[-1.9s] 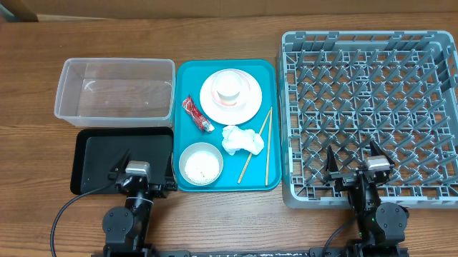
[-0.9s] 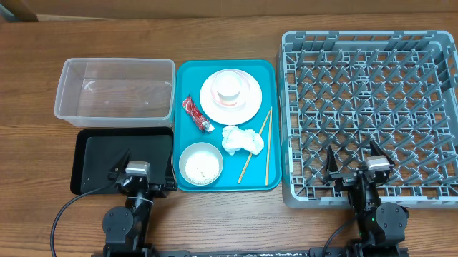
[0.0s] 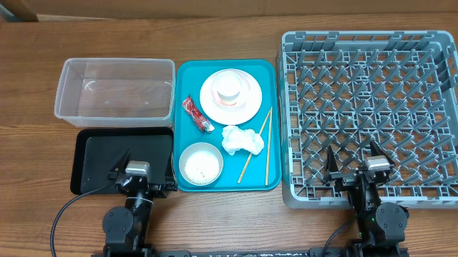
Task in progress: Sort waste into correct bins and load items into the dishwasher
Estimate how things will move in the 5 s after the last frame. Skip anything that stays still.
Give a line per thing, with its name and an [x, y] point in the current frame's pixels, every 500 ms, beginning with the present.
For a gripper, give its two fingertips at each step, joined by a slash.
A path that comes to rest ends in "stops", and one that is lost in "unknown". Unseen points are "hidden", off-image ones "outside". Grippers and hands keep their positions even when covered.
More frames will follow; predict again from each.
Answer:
robot's left gripper: [132, 150]/[170, 153] [132, 150]/[170, 153] [132, 150]/[170, 153] [132, 150]/[170, 153] [132, 150]/[170, 153] [132, 150]/[170, 153] [129, 150]/[167, 152] [155, 154]/[187, 162] [157, 149]/[191, 158] [184, 136]/[201, 127] [210, 139]/[212, 139]

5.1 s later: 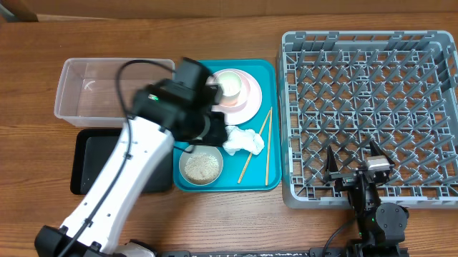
crumpled white napkin: [243, 141] [243, 141] [243, 141] [243, 141] [243, 141] [242, 141] [241, 138] [209, 121] [169, 101] [129, 81] [130, 94]
robot's left gripper: [215, 136]/[229, 137] [226, 138]/[261, 147] [232, 141]/[252, 146] [232, 140]/[249, 145] [233, 141]/[244, 144] [235, 145]/[238, 146] [234, 146]/[234, 146] [214, 100]/[214, 100] [157, 81]/[157, 81] [128, 83]/[128, 83] [129, 97]/[130, 96]

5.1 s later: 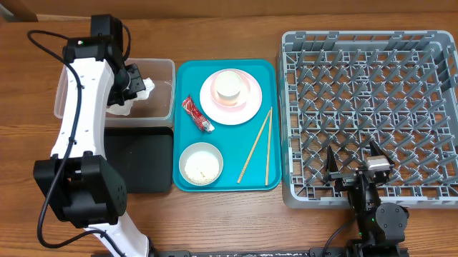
robot's left gripper: [129, 97]/[130, 97] [132, 98]/[135, 96] [120, 99]/[137, 93] [114, 97]/[150, 88] [173, 132]/[174, 132] [203, 131]/[204, 131] [217, 134]/[217, 134] [220, 124]/[220, 124] [223, 131]/[223, 131] [212, 130]/[215, 130] [186, 122]/[195, 118]

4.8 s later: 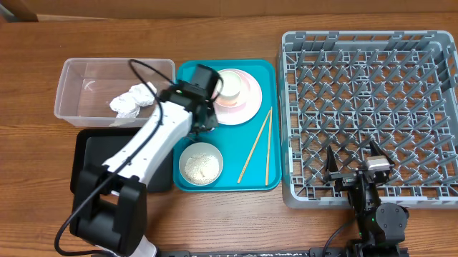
red wrapper: [198, 114] [198, 114] [198, 114] [198, 114] [198, 114] hidden hidden hidden hidden [148, 94] hidden
robot's left gripper: [192, 124]/[200, 122] [186, 121]/[198, 116] [189, 121]/[197, 118] [192, 121]/[199, 118] [194, 124]/[202, 121] [196, 127]/[202, 125] [200, 128]/[200, 128] [184, 70]/[184, 70] [139, 88]/[139, 88] [140, 106]/[151, 99] [152, 87]/[152, 87]

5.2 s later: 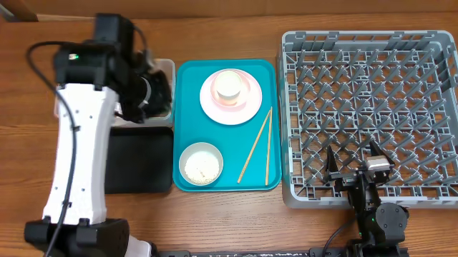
robot's left gripper: [174, 112]/[174, 112] [227, 159]/[227, 159] [224, 167]/[225, 167] [219, 162]/[228, 163] [220, 161]/[227, 162] [220, 161]/[224, 161] [221, 160]/[224, 161] [216, 165]/[222, 166] [217, 162]/[222, 162] [218, 163]/[221, 163] [216, 167]/[219, 167]

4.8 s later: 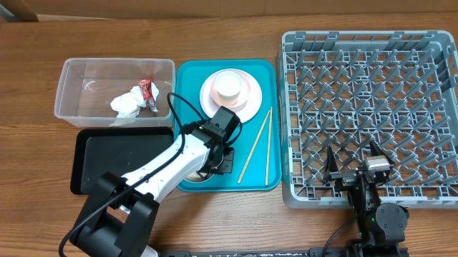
white bowl: [197, 161] [197, 162] [200, 161] [205, 158] [195, 152] [175, 149] [154, 151] [133, 153] [128, 148] [123, 140] [109, 139]
white rice: [198, 164] [198, 165] [201, 164] [205, 161] [195, 155] [174, 153] [151, 157] [128, 161] [123, 163] [125, 168] [118, 169]
robot's left gripper: [216, 167]/[219, 167] [216, 166]/[217, 166] [221, 164]/[222, 164] [226, 162]/[226, 162] [224, 153]/[225, 153] [187, 142]/[188, 142] [160, 137]/[160, 137] [141, 143]/[141, 143] [128, 138]/[128, 138] [124, 130]/[124, 130] [97, 132]/[97, 132]

